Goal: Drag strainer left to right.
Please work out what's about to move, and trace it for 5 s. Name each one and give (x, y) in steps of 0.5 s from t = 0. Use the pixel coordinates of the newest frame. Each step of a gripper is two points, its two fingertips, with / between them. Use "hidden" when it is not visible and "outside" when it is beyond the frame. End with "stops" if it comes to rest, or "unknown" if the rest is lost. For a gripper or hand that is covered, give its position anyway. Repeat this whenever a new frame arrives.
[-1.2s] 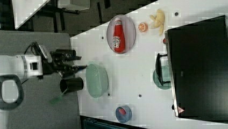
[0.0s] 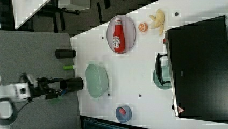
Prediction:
green oval strainer: (97, 81) (97, 81) (97, 81) (97, 81) (98, 80) (101, 79) (104, 79) (107, 78) (111, 78) (121, 78) (130, 78)
black robot gripper: (63, 79)/(67, 91) (77, 76)/(80, 88) (90, 74)/(92, 85) (97, 73)/(98, 87) (100, 73)/(102, 88) (104, 72)/(105, 86) (107, 70)/(108, 85) (111, 69)/(112, 84) (115, 68)/(116, 83) (127, 68)/(127, 85) (138, 69)/(137, 86)

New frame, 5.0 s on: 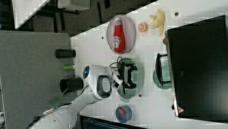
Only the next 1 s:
green oval strainer: (129, 78) (135, 78) (137, 78)
black robot gripper: (137, 69)/(137, 86) (143, 67)/(143, 85) (139, 68)/(141, 84)

